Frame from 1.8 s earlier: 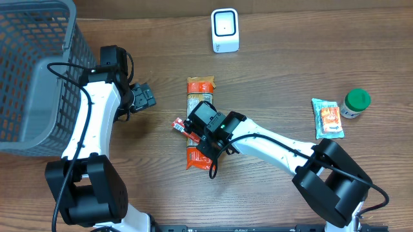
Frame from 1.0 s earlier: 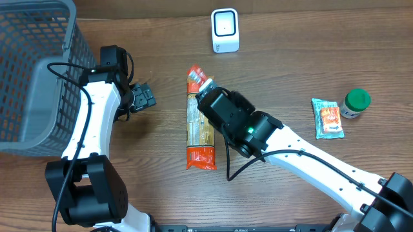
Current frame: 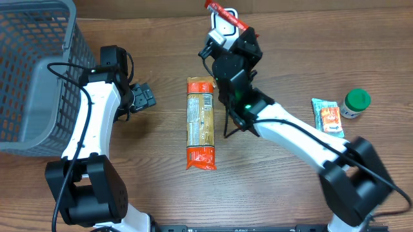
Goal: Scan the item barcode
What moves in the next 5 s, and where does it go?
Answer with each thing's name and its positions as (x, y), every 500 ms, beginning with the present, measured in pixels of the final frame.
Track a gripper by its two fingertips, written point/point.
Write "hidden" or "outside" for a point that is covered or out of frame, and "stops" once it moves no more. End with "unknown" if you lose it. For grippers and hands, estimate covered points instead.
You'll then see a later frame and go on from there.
red stick sachet: (231, 18) (237, 20) (238, 15) (233, 17) (232, 26) (238, 26) (241, 28) (238, 24) (241, 11) (262, 1) hidden
robot's right gripper: (250, 33)/(250, 32) (251, 38)/(251, 37) (252, 21)/(252, 20) (246, 27)/(246, 27) (247, 32)/(247, 31) (257, 32)/(257, 32) (254, 38)/(254, 38) (254, 37)/(254, 36) (249, 18)/(249, 18) (276, 8)/(276, 7) (302, 77)/(303, 77)

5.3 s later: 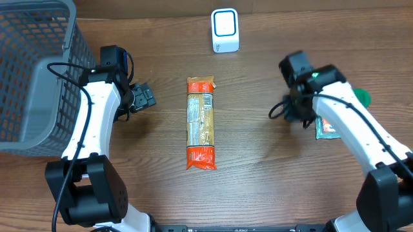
red stick sachet: hidden (300, 117) (301, 122) (301, 123) (301, 123) (301, 123) (304, 124) (310, 124) stops
robot's right gripper: (302, 115)/(303, 115) (300, 132)/(301, 132) (300, 137)/(303, 137) (298, 136)/(307, 136) (288, 129)/(305, 130) (285, 117)/(287, 117) (294, 125)/(294, 125) (288, 118)/(294, 118) (216, 117)/(240, 116) (193, 149)/(221, 143) (190, 143)/(218, 138)

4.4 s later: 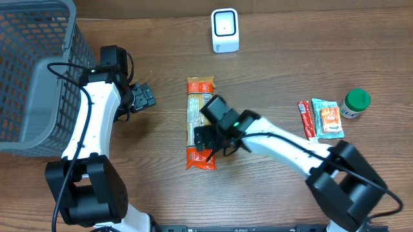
spaghetti pack with orange ends: (201, 123) (201, 123) (201, 123) (199, 124) (195, 126) (193, 126) (193, 126) (195, 127) (203, 130) (213, 134) (217, 135)
robot's right gripper: (196, 145)/(222, 140) (191, 145)/(219, 140) (191, 138)/(220, 135) (178, 157)/(205, 155) (182, 167)/(196, 159) (194, 100)/(194, 100) (190, 88)/(190, 88) (208, 96)/(208, 96) (251, 130)/(251, 130) (248, 132)/(251, 131) (258, 109)/(264, 107)

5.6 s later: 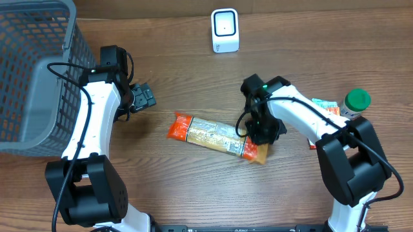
spaghetti pack with orange ends: (218, 138) (218, 139) (218, 139) (218, 139) (218, 139) (218, 127) (218, 115) (217, 102) (218, 42) (202, 16) (196, 2)
robot's right gripper: (260, 146)/(263, 145) (248, 146)/(259, 140) (224, 130)/(241, 111) (217, 147)/(231, 129) (220, 144)/(227, 135) (225, 139)/(228, 134) (217, 143)/(219, 139) (222, 106)/(225, 102) (234, 44)/(238, 40) (200, 22)/(201, 17) outside

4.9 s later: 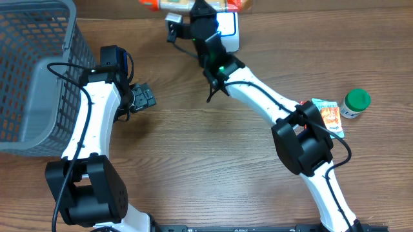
spaghetti pack with orange ends: (196, 2) (200, 1) (198, 9) (196, 10) (202, 16) (227, 59) (256, 110) (283, 119) stops
robot's right gripper: (204, 2)/outside outside (204, 19)/(204, 16) (205, 22)/(206, 19) (202, 26)/(202, 23) (240, 55)/(243, 52) (258, 112)/(262, 111) (269, 120)/(298, 112) (268, 108)/(301, 101) (262, 98)/(295, 93) (261, 96)/(294, 91)

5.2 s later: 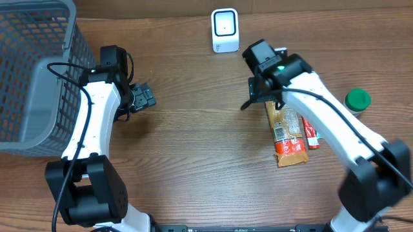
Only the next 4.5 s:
robot's right gripper: (262, 91)/(296, 88) (301, 75)/(347, 77) (401, 136)/outside (386, 131)/outside (348, 129)/(390, 121) (316, 127)/(350, 122) (306, 134)/(339, 129) stops

